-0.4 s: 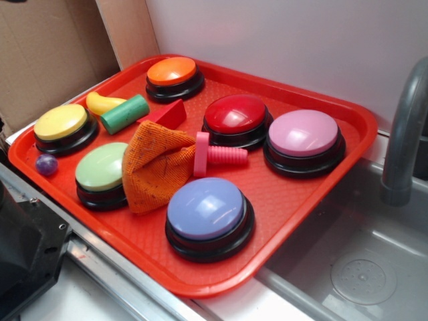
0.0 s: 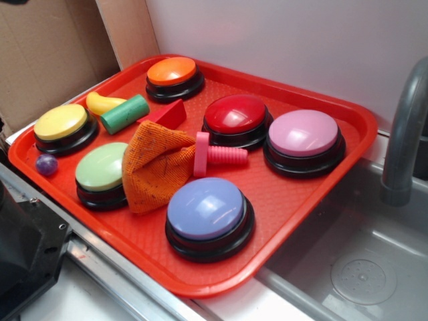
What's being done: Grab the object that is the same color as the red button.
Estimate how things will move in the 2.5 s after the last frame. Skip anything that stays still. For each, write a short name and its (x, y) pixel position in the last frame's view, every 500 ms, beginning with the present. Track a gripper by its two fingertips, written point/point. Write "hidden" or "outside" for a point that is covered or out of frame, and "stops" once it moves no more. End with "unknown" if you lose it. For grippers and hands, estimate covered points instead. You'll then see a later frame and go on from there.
robot's right gripper: outside/(24, 6) (50, 25)/(83, 38) (109, 73)/(139, 86) (134, 103)/(161, 117) (141, 122)/(167, 138) (146, 130)/(167, 143)

